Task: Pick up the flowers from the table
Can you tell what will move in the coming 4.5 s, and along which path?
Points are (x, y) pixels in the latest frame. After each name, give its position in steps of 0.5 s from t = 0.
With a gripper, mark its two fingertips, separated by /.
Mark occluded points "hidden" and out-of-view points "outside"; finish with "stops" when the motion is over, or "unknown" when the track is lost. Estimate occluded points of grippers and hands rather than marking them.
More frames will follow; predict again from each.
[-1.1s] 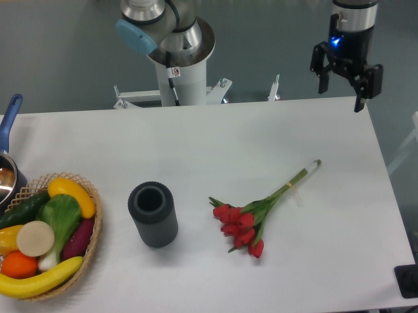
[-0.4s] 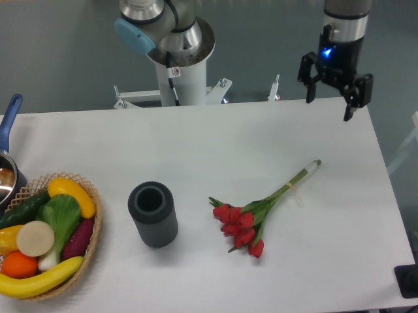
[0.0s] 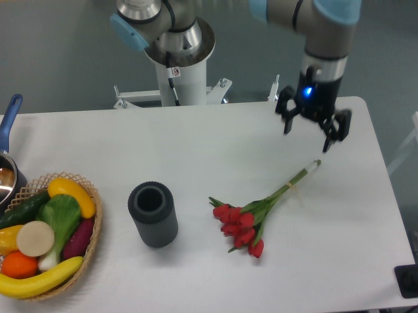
red tulip bouquet: (261, 209) (261, 209) (261, 209) (261, 209) (261, 209) (261, 209) (260, 208) (262, 209) (268, 209) (273, 206)
gripper: (325, 146)/(289, 130) (303, 185)/(271, 167) (293, 202)/(263, 182) (283, 213)/(256, 192) (278, 215)/(252, 194) (275, 214)/(250, 193) (270, 212)/(256, 200) (268, 210)/(261, 204) (279, 210)/(271, 204) (282, 206)/(272, 201)

